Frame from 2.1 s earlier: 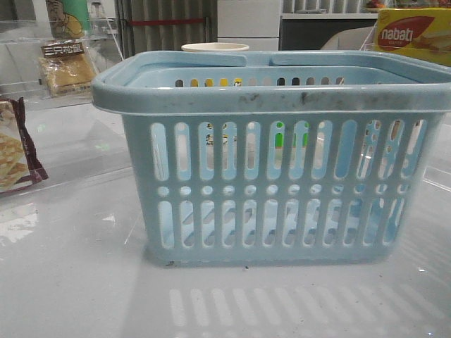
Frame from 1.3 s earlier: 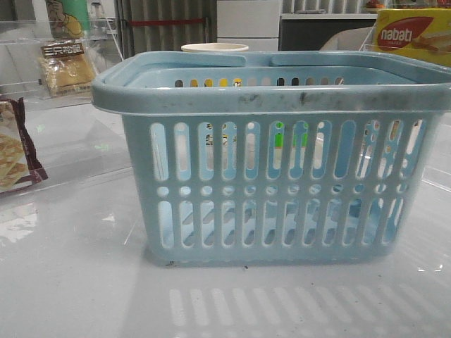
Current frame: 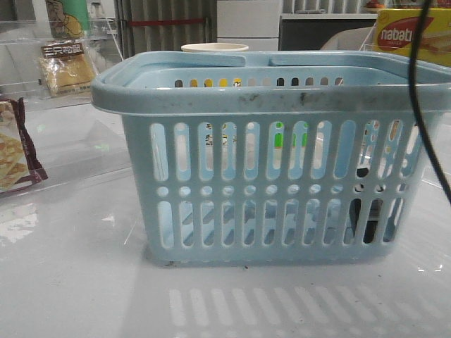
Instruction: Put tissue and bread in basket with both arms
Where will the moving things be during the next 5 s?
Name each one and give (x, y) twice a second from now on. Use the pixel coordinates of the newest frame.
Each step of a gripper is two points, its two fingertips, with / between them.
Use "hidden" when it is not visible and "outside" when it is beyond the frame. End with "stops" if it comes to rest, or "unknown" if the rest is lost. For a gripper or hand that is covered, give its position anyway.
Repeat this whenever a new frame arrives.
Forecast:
packaged bread slice: (67, 68) (67, 68) (67, 68) (67, 68) (66, 63) (65, 54) hidden hidden (249, 44) (245, 162) (243, 168)
black and white tissue pack: (366, 206) (377, 206) stops
left gripper: outside outside (4, 57)/(60, 61) (11, 63)/(64, 66) (26, 63)/(63, 63) (42, 55)/(57, 53) outside outside (223, 41)/(232, 36) (228, 134)/(240, 132) outside

